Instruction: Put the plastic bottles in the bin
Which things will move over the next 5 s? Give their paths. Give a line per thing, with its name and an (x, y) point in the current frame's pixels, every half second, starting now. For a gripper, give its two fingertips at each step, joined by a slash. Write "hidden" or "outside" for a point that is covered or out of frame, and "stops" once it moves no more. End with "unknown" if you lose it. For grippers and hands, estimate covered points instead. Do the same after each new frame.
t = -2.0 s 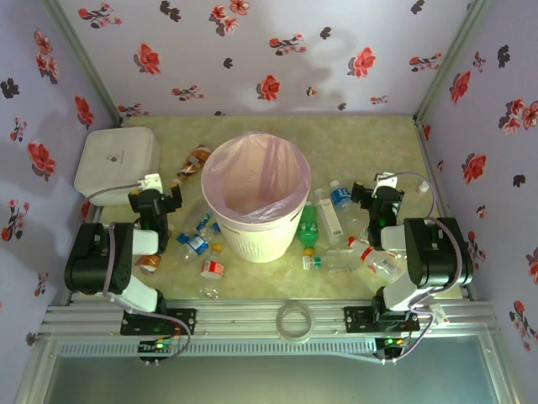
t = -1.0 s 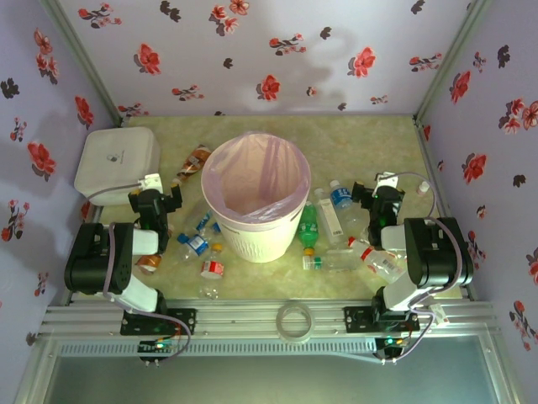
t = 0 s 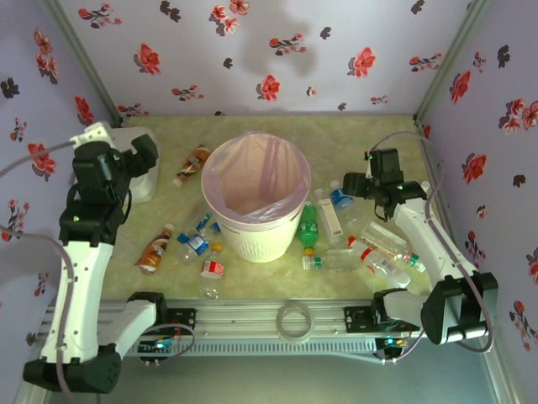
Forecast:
blue-label bottle with white cap: (346, 205) (346, 205) (345, 203) (345, 198) (354, 159) (327, 122) (256, 166) (256, 185) (258, 198) (265, 204) (268, 205)
robot's left gripper: (113, 154)/(143, 139) (191, 158)/(213, 154) (202, 171)/(219, 168) (205, 175)/(218, 173) (208, 172)/(221, 170) (211, 169)/(223, 167) stops
robot's right gripper: (351, 182)/(378, 184) (340, 208)/(361, 209) (337, 205)/(356, 206) (339, 200)/(354, 201) (348, 165)/(364, 166) (322, 131)/(340, 127) (258, 173)/(272, 163) (259, 194)/(271, 182) (259, 210)/(272, 197) (255, 202)/(275, 183) (284, 160)/(311, 142)

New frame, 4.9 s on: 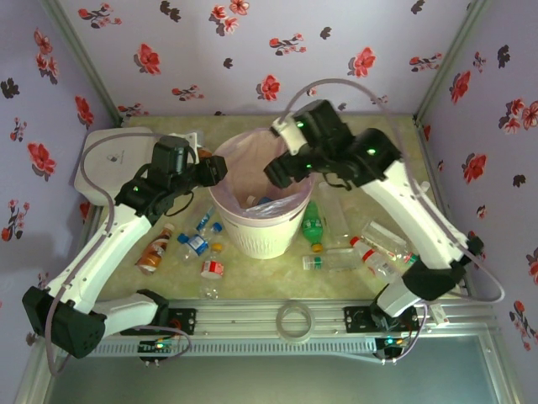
clear square bottle with white label: (334, 213) (334, 213) (334, 213) (334, 213) (338, 205) (336, 196) (302, 185) (268, 174) (257, 177) (260, 189) (261, 197)
robot's right gripper: (271, 170)/(296, 150) (340, 158)/(371, 152) (336, 202)/(360, 201) (324, 210)/(347, 210) (326, 212)/(344, 212) (334, 181)/(353, 180) (324, 128)/(344, 124) (251, 156)/(267, 145) (257, 189)/(270, 178) (259, 200)/(271, 190) (260, 209)/(274, 199)

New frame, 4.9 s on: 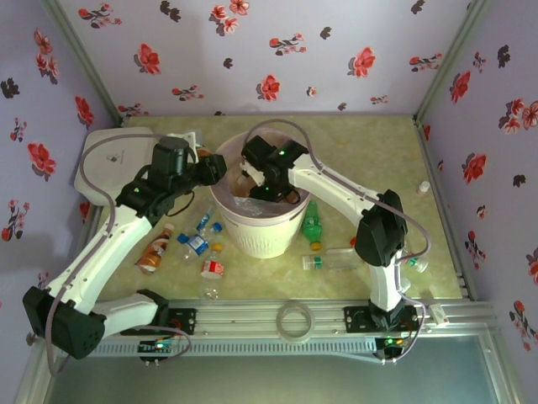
clear square bottle with white label: (261, 195) (261, 202) (259, 205) stops
small clear bottle with white cap: hidden hidden hidden hidden hidden hidden hidden hidden hidden (343, 158) (346, 133)
robot's right gripper: (261, 207)/(273, 198) (258, 212)/(276, 199) (256, 187)/(277, 172) (299, 149)/(324, 135) (346, 147)/(369, 146) (310, 160)/(329, 164) (287, 169)/(305, 171) (295, 172)/(309, 174) (319, 160)/(331, 163) (335, 145)/(349, 147) (333, 114)/(349, 113)

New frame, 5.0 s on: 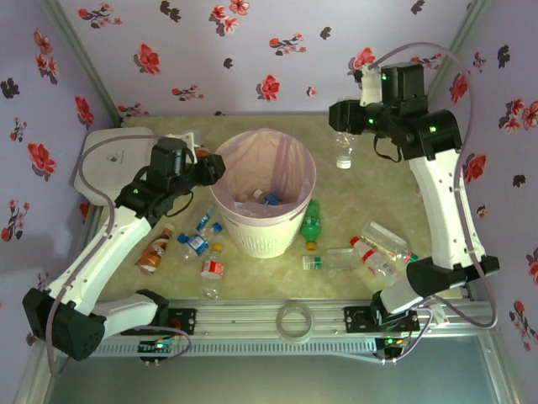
small clear bottle with white cap: (346, 133) (318, 151) (290, 168) (267, 184) (268, 191) stops
robot's right gripper: (332, 114)/(349, 113) (271, 123)/(287, 117) (247, 160)/(260, 152) (253, 184)/(265, 176) (253, 199)/(265, 192) (251, 205)/(266, 194) (247, 183)/(267, 170) (284, 157)/(308, 145) (364, 203)/(389, 203) (373, 243)/(401, 256) (375, 231)/(397, 250)

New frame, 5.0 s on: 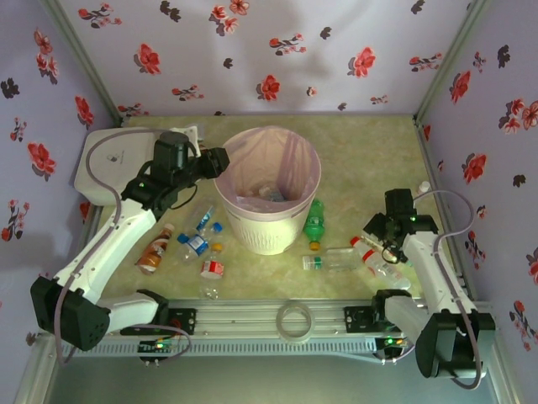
clear tea bottle with green and red neck band: (391, 243) (384, 226) (371, 205) (361, 190) (361, 191) (361, 192) (359, 195) (361, 189) (363, 155) (351, 111) (302, 119)
robot's right gripper: (375, 231)/(398, 250) (373, 213)/(393, 232) (354, 182)/(372, 199) (347, 176)/(376, 178) (352, 197)/(370, 177) (349, 202)/(362, 181) (347, 200)/(357, 187) (348, 198)/(357, 189) (352, 152)/(364, 147) (343, 99)/(357, 97) (280, 109)/(292, 103)

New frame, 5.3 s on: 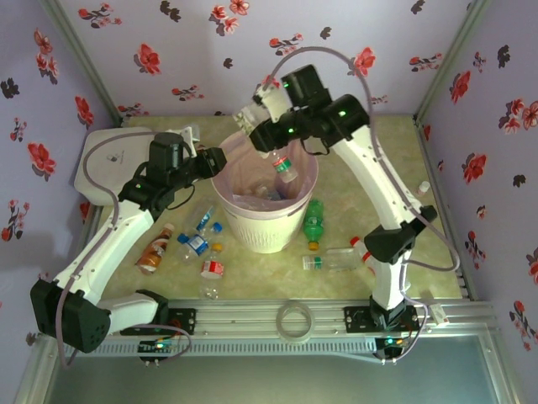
clear tea bottle with green and red neck band: (265, 141) (262, 173) (263, 187) (261, 190) (261, 193) stops
robot's right gripper: (253, 140)/(264, 132) (251, 174)/(261, 164) (254, 189)/(263, 180) (248, 193)/(264, 178) (246, 191)/(265, 172) (254, 163)/(275, 142) (329, 162)/(358, 153) (335, 218)/(357, 224) (314, 215)/(331, 225) (306, 219)/(321, 229) (314, 216)/(327, 224)

